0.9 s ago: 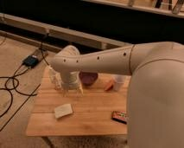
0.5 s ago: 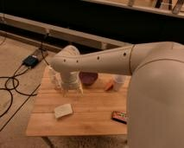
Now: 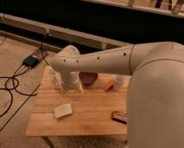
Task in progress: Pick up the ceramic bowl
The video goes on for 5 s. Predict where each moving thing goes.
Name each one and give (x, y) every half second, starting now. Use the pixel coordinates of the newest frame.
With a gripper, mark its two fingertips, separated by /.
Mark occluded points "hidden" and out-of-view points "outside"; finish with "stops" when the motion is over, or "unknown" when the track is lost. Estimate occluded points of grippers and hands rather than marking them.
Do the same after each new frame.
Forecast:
purple ceramic bowl: (88, 77) (88, 77) (88, 77) (88, 77) (88, 77) (88, 77) (88, 77) (88, 77) (88, 77) (89, 77) (92, 79)
robot's right gripper: (65, 97)/(83, 95) (65, 97)/(83, 95) (65, 97)/(83, 95) (65, 97)/(83, 95) (65, 97)/(83, 95) (73, 97)/(88, 90) (81, 90)/(93, 82) (79, 87)/(90, 79) (79, 88)/(88, 79) (80, 88)/(87, 82) (84, 86)/(85, 85)

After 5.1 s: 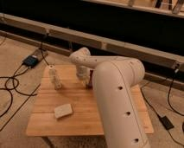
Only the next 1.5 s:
purple ceramic bowl: (93, 79) (92, 77) (92, 76) (92, 75)
robot's right gripper: (84, 85)/(85, 85) (83, 81)/(84, 81) (83, 79)/(84, 78) (81, 78)/(82, 77)

